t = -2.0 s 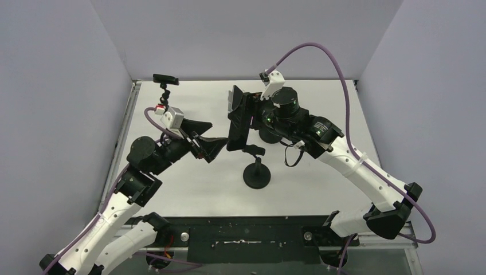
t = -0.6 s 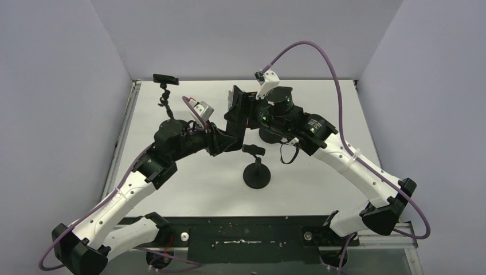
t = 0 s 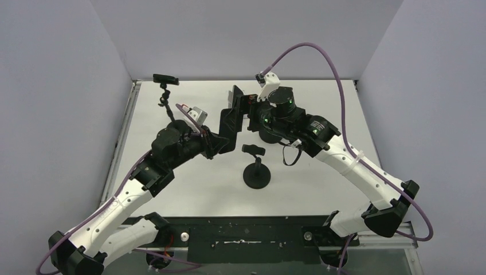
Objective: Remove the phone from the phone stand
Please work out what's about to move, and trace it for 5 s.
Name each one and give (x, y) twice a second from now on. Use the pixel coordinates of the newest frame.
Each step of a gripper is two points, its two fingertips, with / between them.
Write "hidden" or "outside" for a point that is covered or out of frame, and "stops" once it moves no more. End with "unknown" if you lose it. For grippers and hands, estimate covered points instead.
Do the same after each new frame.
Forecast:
black phone: (229, 131) (221, 156) (223, 166) (225, 172) (224, 174) stops
robot's left gripper: (228, 138)/(228, 138) (219, 164)/(219, 164) (224, 174)/(224, 174) (226, 179)/(226, 179) (222, 181)/(224, 180) (216, 181)/(221, 180) (210, 173)/(216, 172) (198, 133)/(215, 134) (194, 135)/(211, 137) stops
robot's right gripper: (224, 120)/(246, 115) (258, 139)/(280, 134) (259, 142)/(281, 137) (261, 143)/(283, 138) (261, 143)/(283, 139) (260, 143)/(282, 139) (260, 145)/(282, 140) (259, 153)/(271, 150) (258, 152)/(267, 150) (259, 152)/(264, 151) (261, 151)/(261, 151)

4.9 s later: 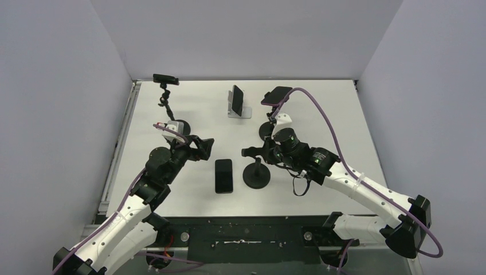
black round-base phone stand: (256, 168) (270, 155) (291, 135) (305, 122) (315, 114) stops
robot's left gripper: (195, 135)/(213, 138) (195, 136)/(212, 138) (194, 135)/(211, 137) (193, 134)/(210, 137) (193, 134)/(210, 137) (193, 134)/(210, 137) (193, 134)/(210, 137) (198, 136)/(216, 139) (204, 136)/(221, 139) (207, 138)/(224, 141) (207, 139)/(224, 142)
robot's right gripper: (261, 152)/(261, 151) (269, 142)/(270, 142) (312, 118)/(314, 118) (324, 103)/(325, 104) (331, 95)/(332, 95) (330, 96)/(333, 98) (327, 88)/(339, 97) (304, 103)/(319, 109) (289, 100)/(300, 111) (288, 98)/(296, 113) (285, 88)/(292, 102)

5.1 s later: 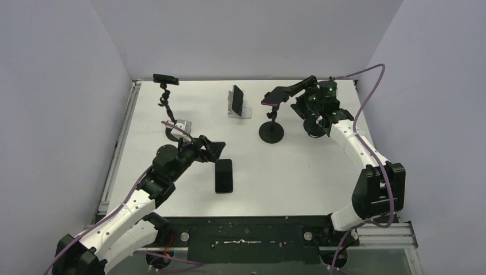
purple-edged phone: (276, 96) (276, 96) (276, 96) (277, 98) (277, 99) (277, 100) (277, 100) (276, 101) (275, 102) (275, 102) (273, 113)
black round-base phone stand: (272, 120) (272, 120) (272, 120) (272, 120) (272, 120) (272, 120) (272, 120) (271, 121) (269, 122) (267, 120) (265, 129)
robot's left gripper: (208, 139)/(224, 142) (208, 139)/(225, 142) (209, 140)/(226, 143) (210, 139)/(226, 142) (228, 121)/(240, 119) (255, 113)/(261, 108) (267, 114)/(271, 110) (268, 113)/(272, 109) (272, 111)/(274, 109) (274, 111)/(274, 110) (270, 115)/(271, 115)
robot's right gripper: (284, 89)/(290, 103) (280, 88)/(284, 96) (279, 92)/(281, 97) (279, 95)/(280, 99) (280, 98)/(281, 101) (278, 98)/(280, 102) (278, 99)/(279, 102) (278, 100)/(279, 104) (275, 102)/(276, 105) (274, 100)/(279, 112) (287, 101)/(301, 111)

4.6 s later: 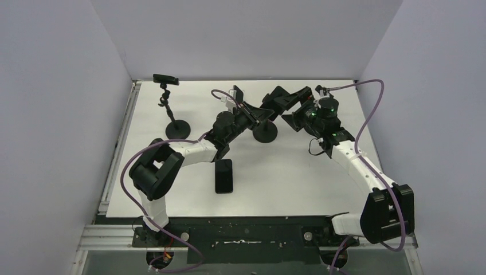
purple-edged phone: (275, 103) (272, 116) (271, 133) (266, 160) (268, 163) (270, 158) (270, 153) (272, 159) stops
black round-base phone stand: (267, 120) (265, 132) (265, 145) (259, 168) (261, 173) (264, 171) stops
robot's left gripper: (273, 110)/(274, 110) (267, 119)/(268, 119) (262, 138)/(262, 138) (259, 160)/(259, 160) (264, 158)/(264, 158) (265, 154)/(265, 154) (266, 148)/(266, 148) (265, 147)/(267, 146) (260, 141)/(263, 140) (243, 135)/(248, 136) (253, 149)/(259, 159)
robot's right gripper: (275, 99)/(282, 114) (290, 105)/(307, 111) (274, 124)/(292, 114) (274, 140)/(287, 129) (276, 149)/(288, 137) (275, 147)/(289, 136) (275, 146)/(289, 135) (276, 147)/(291, 136) (275, 151)/(289, 141) (270, 154)/(284, 144) (271, 150)/(285, 140)

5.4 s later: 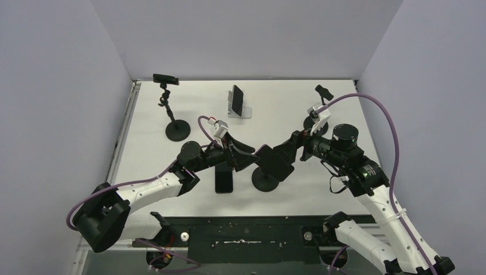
purple-edged phone: (273, 163) (274, 163) (275, 163) (274, 164) (273, 166) (273, 166) (273, 166) (273, 164) (270, 159) (267, 145) (265, 143)
black round-base phone stand: (266, 172) (267, 173) (268, 174) (268, 174) (268, 175) (268, 175) (268, 175) (268, 174) (268, 172) (267, 163) (263, 157)
robot's left gripper: (256, 151)/(260, 157) (262, 161)/(263, 164) (264, 159)/(264, 159) (263, 156)/(263, 157) (263, 153)/(264, 157) (266, 154)/(267, 158) (268, 156)/(269, 159) (269, 156)/(269, 157) (264, 149)/(264, 150) (260, 135)/(261, 135) (261, 132)/(261, 133)
robot's right gripper: (274, 148)/(289, 138) (273, 143)/(291, 134) (276, 144)/(294, 135) (272, 151)/(285, 142) (272, 151)/(281, 145) (272, 152)/(278, 147) (272, 152)/(278, 148) (270, 154)/(280, 147) (282, 138)/(303, 134) (282, 141)/(302, 132) (280, 147)/(299, 137)

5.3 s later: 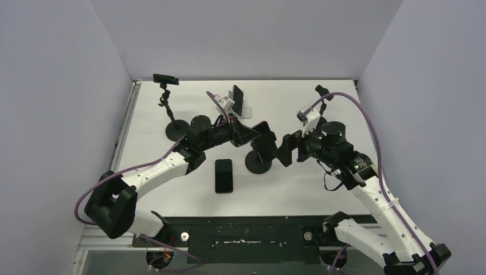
robot's left gripper: (260, 132)/(260, 132) (256, 130)/(256, 130) (255, 131)/(255, 131) (254, 131)/(255, 131) (254, 131)/(255, 131) (255, 131)/(255, 131) (255, 131)/(255, 131) (255, 132)/(255, 132) (248, 136)/(252, 137) (245, 140)/(251, 142) (251, 139)/(255, 140)
robot's right gripper: (273, 153)/(290, 141) (266, 161)/(283, 148) (257, 160)/(274, 147) (255, 157)/(272, 144) (253, 158)/(267, 146) (252, 159)/(266, 146) (251, 159)/(267, 145) (252, 157)/(267, 145) stops

